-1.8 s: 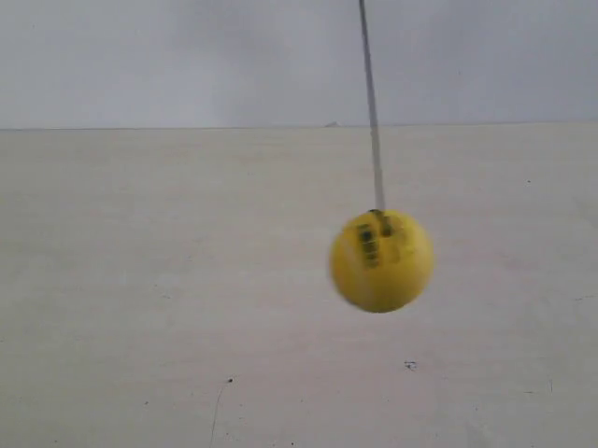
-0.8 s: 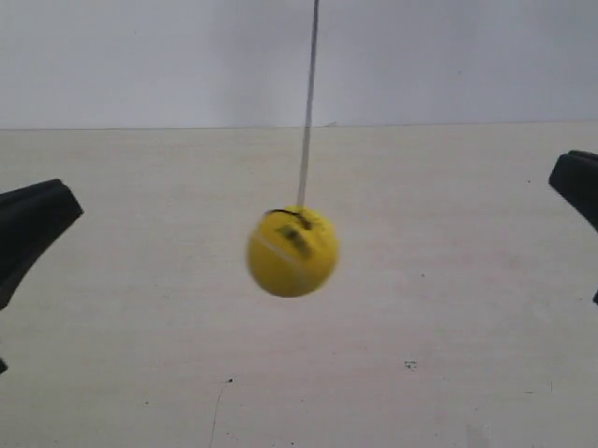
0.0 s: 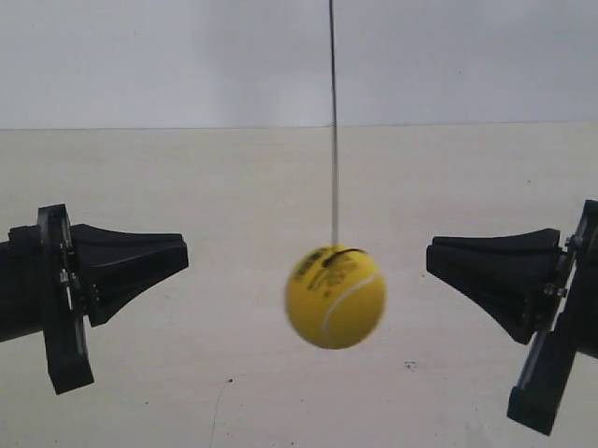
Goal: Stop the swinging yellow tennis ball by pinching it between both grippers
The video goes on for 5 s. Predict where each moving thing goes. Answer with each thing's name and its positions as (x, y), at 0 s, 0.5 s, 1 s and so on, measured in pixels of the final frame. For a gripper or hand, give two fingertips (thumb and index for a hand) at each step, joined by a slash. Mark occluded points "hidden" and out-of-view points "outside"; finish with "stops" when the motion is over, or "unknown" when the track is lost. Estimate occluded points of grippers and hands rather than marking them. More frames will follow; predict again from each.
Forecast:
yellow tennis ball: (335, 298) (315, 251) (254, 262) (343, 261) (330, 281) (313, 298) (309, 303) (309, 309) (309, 305) (309, 298) (304, 301)
robot's left gripper: (184, 252)/(186, 255) (218, 288)/(219, 292) (220, 282)/(221, 287) (267, 291)/(269, 297) (267, 270)/(269, 275) (268, 272)/(270, 277) (270, 293)/(271, 299) (270, 306)/(271, 312) (269, 305)/(271, 310) (264, 279)/(265, 285) (262, 277)/(264, 283)
robot's right gripper: (420, 250)/(420, 250) (400, 277)/(400, 277) (397, 272)/(397, 272) (396, 274)/(396, 274) (393, 278)/(393, 278) (347, 312)/(347, 312) (348, 303)/(348, 303) stops

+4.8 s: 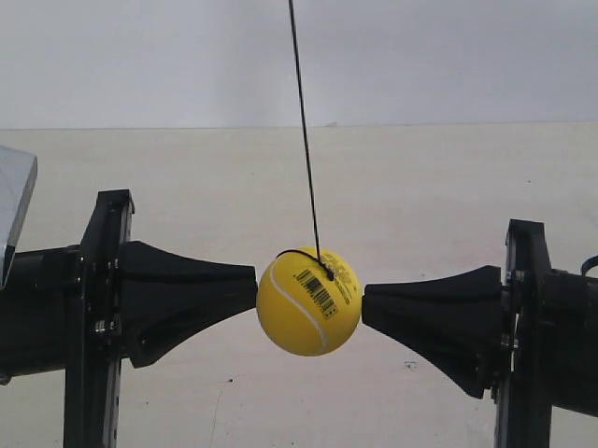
yellow tennis ball: (309, 301) (295, 301) (308, 320) (299, 350) (302, 335) (304, 335) (304, 337) (304, 336) (305, 336) (308, 329) (309, 351)
robot's left gripper: (263, 283)/(265, 289) (242, 248)/(244, 253) (226, 246)/(228, 249) (253, 299)/(255, 304) (252, 306)/(254, 312) (257, 323)/(258, 329) (258, 326)/(259, 332) (257, 321)/(258, 327) (256, 320)/(258, 326) (254, 306)/(256, 312) (199, 246)/(202, 248)
robot's right gripper: (350, 302)/(350, 302) (383, 261)/(383, 261) (369, 283)/(369, 283) (339, 343)/(339, 343) (339, 346)/(339, 346) (338, 344)/(338, 344) (338, 343)/(338, 343) (339, 346)/(339, 346) (339, 346)/(339, 346) (349, 321)/(349, 321) (399, 267)/(399, 267)

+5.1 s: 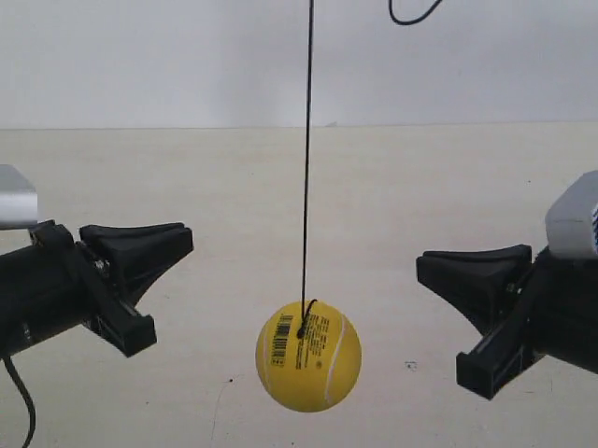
yellow tennis ball: (308, 357) (312, 336) (316, 348) (319, 359) (322, 369) (324, 376) (320, 379) (324, 385) (337, 372) (336, 384) (334, 397)
human hand: outside outside outside outside outside (341, 7)/(332, 2) (338, 13)/(328, 6) (346, 16)/(335, 8) (363, 19)/(352, 10) (363, 30)/(351, 20) (362, 41)/(351, 29)
robot's left gripper: (182, 242)/(185, 244) (93, 225)/(97, 225) outside outside outside outside outside outside outside outside outside
robot's right gripper: (415, 262)/(415, 262) (464, 253)/(464, 253) (556, 193)/(556, 193) outside outside stops

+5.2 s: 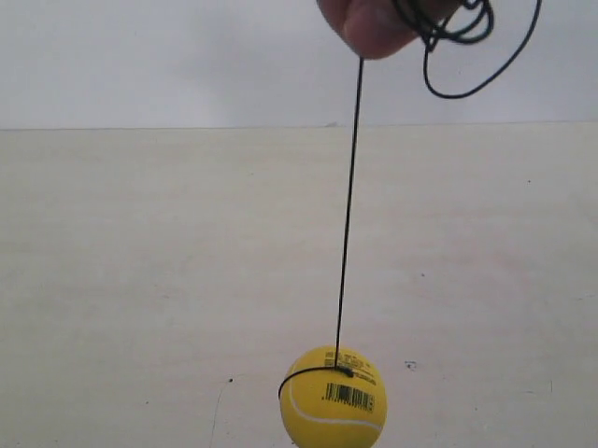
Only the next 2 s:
yellow tennis ball: (334, 401) (338, 415) (325, 435) (317, 433) (310, 432)
human hand: (362, 46)/(350, 33) (360, 63)/(348, 49) (346, 105)/(335, 89) (322, 78)/(310, 60) (298, 50)/(285, 32)

